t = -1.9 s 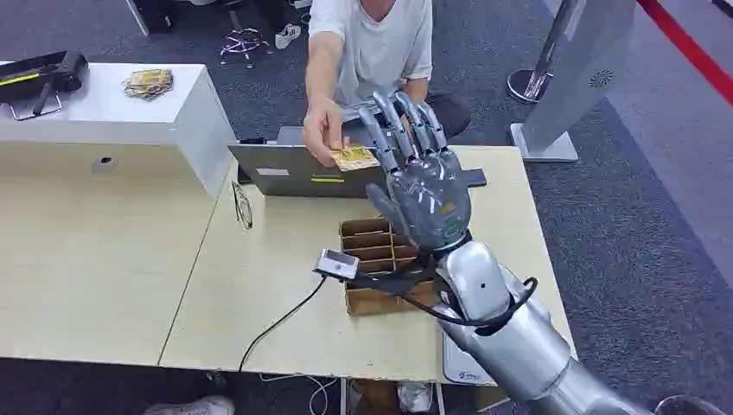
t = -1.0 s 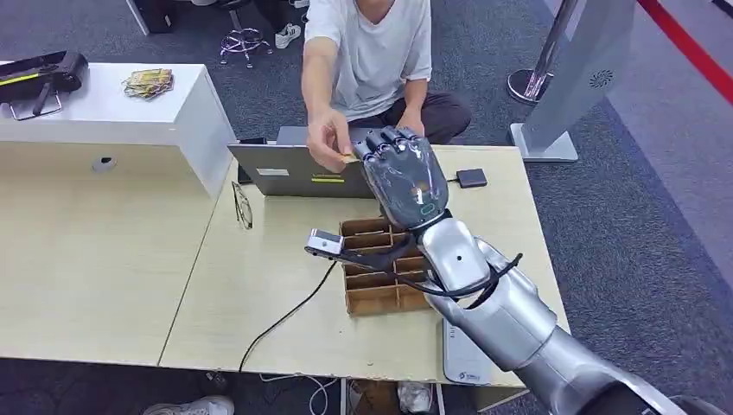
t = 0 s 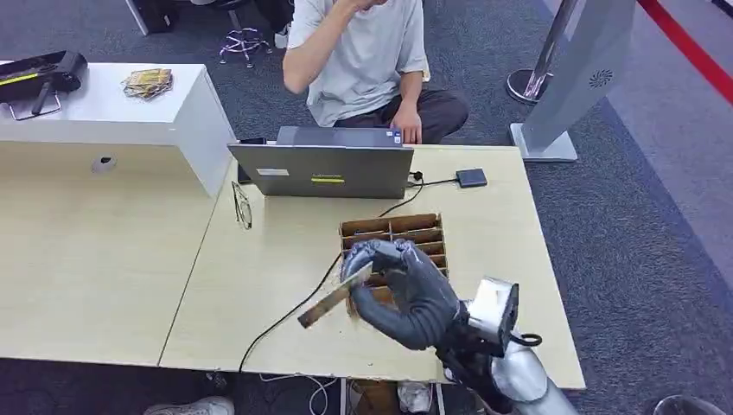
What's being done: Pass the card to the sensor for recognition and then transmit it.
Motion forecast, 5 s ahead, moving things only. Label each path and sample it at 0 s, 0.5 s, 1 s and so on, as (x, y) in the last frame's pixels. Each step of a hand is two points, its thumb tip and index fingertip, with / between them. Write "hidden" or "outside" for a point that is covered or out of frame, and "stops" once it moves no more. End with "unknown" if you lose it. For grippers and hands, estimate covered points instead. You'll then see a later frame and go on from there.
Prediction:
yellow printed card: (336, 296) (348, 374) (371, 385) (481, 374) (506, 362) (485, 348) (478, 347) (459, 325) (460, 331) (467, 345) (472, 339)
yellow printed card: hidden (421, 273) (421, 273) (421, 273) (418, 273) (408, 281) (405, 284) (402, 289) stops
wooden slotted organizer: (394, 265) (394, 265) (394, 265) (394, 265) (391, 265) (382, 270) (378, 272) (376, 277) stops
robot hand: (356, 288)/(347, 271) (362, 365)/(349, 352) (389, 375)/(380, 359) (496, 375)/(499, 355) (520, 362)/(526, 343) (499, 349)/(501, 328) (489, 345)/(493, 325) (470, 331)/(472, 308) (473, 335)/(474, 313) (482, 344)/(482, 324) (485, 339)/(488, 319)
human hand on the left: (376, 2)/(385, 0) outside (361, 52)/(385, 64) (383, 117)/(392, 122) stops
human hand on the right: (393, 125)/(404, 141) (393, 125)/(404, 141) (423, 108)/(425, 122) (426, 211)/(448, 255) (428, 211)/(442, 246) (422, 220)/(435, 263) (423, 224)/(431, 263) (421, 229)/(428, 268) (431, 204)/(436, 241) (445, 171)/(447, 205) (421, 92)/(421, 112)

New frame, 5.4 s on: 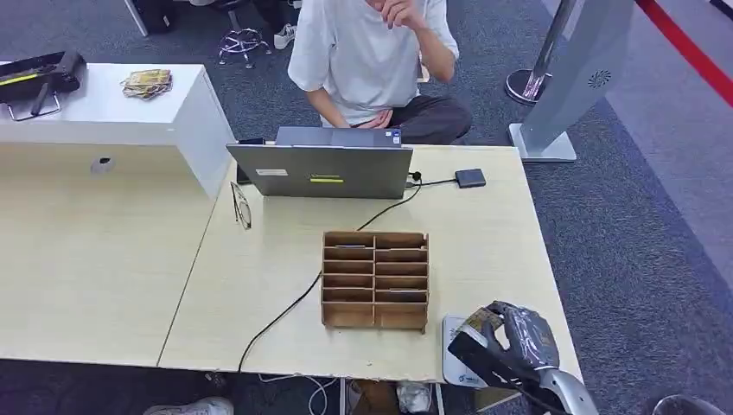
yellow printed card: (474, 326) (460, 305) (454, 310) (454, 337) (456, 344) (465, 317) (470, 300) (468, 302) (488, 300) (509, 296) (512, 276)
white card reader: (466, 351) (466, 351) (466, 351) (466, 350) (469, 342) (475, 333) (478, 331) (478, 331) (478, 328) (478, 325) (476, 321)
robot hand: (484, 328)/(490, 307) (470, 310)/(479, 291) (463, 313)/(472, 295) (462, 335)/(468, 317) (464, 343)/(469, 322) (472, 320)/(477, 300) (476, 305)/(481, 289) (477, 309)/(484, 291) (496, 305)/(502, 287) (515, 300)/(522, 283) (518, 284)/(528, 267)
human hand on the right: (386, 11)/(385, 16) (406, 33)/(402, 42) (423, 64)/(421, 74) (437, 101)/(441, 112) (448, 125)/(455, 137) (450, 126)/(456, 138) (451, 153)/(464, 165) (454, 227)/(485, 235) (456, 261)/(490, 263) (457, 291)/(494, 287) (456, 272)/(493, 275)

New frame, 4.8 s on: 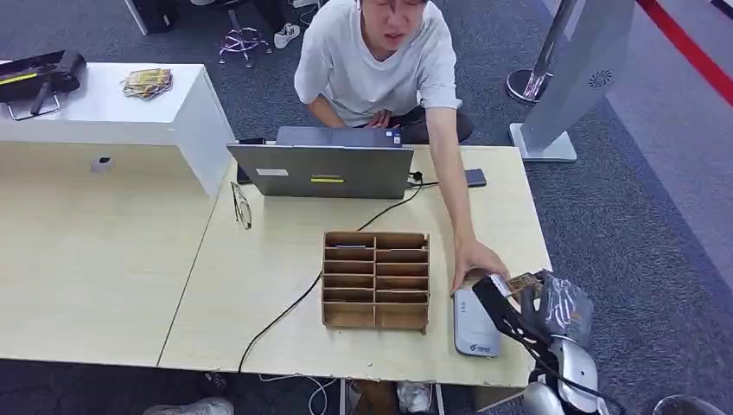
yellow printed card: (521, 284) (498, 263) (479, 225) (462, 181) (444, 137) (397, 122) hidden hidden hidden hidden hidden
robot hand: (527, 292)/(536, 275) (505, 271)/(515, 254) (475, 260)/(495, 230) (441, 254)/(475, 203) (408, 248)/(455, 177) (423, 296)/(432, 216) (428, 335)/(429, 246) (428, 370)/(432, 271) (421, 387)/(434, 285) (406, 388)/(433, 289) (379, 373)/(424, 282)
human hand on the left: (377, 115)/(388, 115) (377, 115)/(388, 115) (377, 115)/(388, 115) (377, 115)/(388, 115) (377, 115)/(388, 115) (375, 117)/(385, 122) (369, 115)/(377, 122) (362, 112)/(368, 119) (360, 110)/(366, 118) (363, 111)/(370, 119) (366, 111)/(374, 119)
human hand on the right: (454, 290)/(493, 285) (459, 245)/(494, 259) (454, 204)/(479, 223) (446, 166)/(458, 183) (437, 127)/(437, 144) (396, 114)/(399, 126) (370, 113)/(369, 123) (350, 116)/(342, 124) (341, 117)/(331, 125) stops

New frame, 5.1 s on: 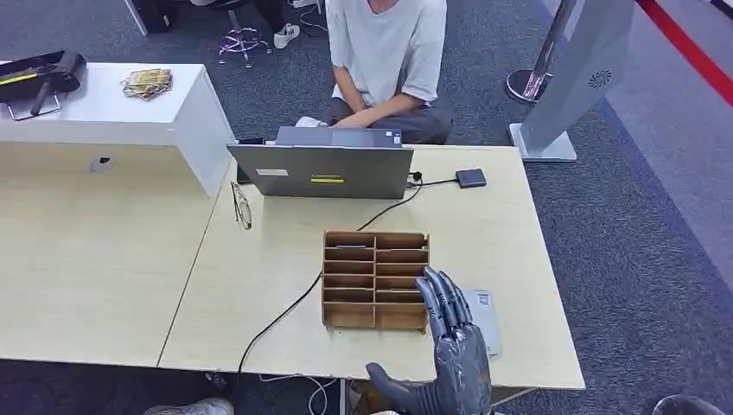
yellow printed card: (401, 292) (401, 292) (401, 292) (401, 292) (401, 292) (401, 292) (401, 292) (402, 292) (404, 285) (403, 265) (435, 246)
robot hand: (371, 367)/(420, 280) (384, 352)/(417, 280) (376, 343)/(396, 273) (368, 336)/(378, 266) (375, 325)/(384, 260) (386, 314)/(394, 262) (396, 307)/(404, 268) (406, 303)/(413, 268) (410, 291)/(411, 278) (409, 275)/(410, 264) (446, 279)/(452, 261)
human hand on the right: (345, 118)/(333, 127) (344, 117)/(334, 127) (350, 118)/(342, 128) (359, 119)/(351, 129) (365, 119)/(357, 130) (368, 119)/(360, 130) (368, 119)/(360, 130) (368, 119)/(360, 130) (368, 119)/(360, 130) (368, 119)/(360, 130) (373, 70)/(357, 88)

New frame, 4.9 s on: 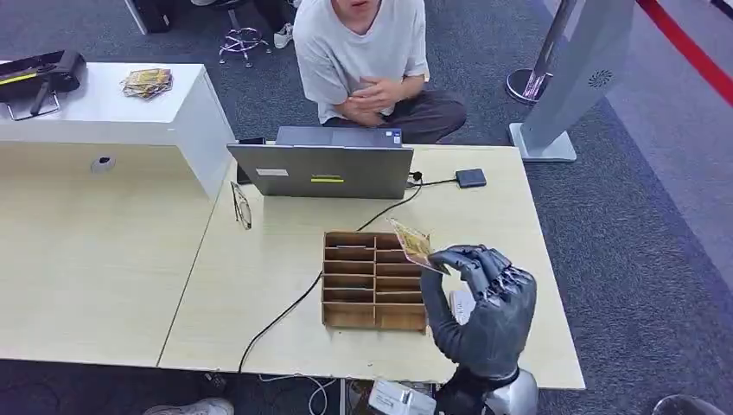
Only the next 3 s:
yellow printed card: (417, 246) (488, 249) (480, 225) (428, 183) (384, 160) (361, 161) (356, 155)
robot hand: (429, 271)/(432, 257) (491, 292)/(507, 271) (482, 262)/(497, 244) (435, 206)/(441, 191) (393, 173)/(394, 161) (372, 173)/(376, 157) (372, 169)/(379, 149)
human hand on the right: (362, 79)/(352, 93) (406, 68)/(372, 100) (422, 94)/(376, 119) (424, 128)/(370, 133) (406, 152)/(358, 147) (371, 151)/(349, 151) (361, 141)/(353, 146)

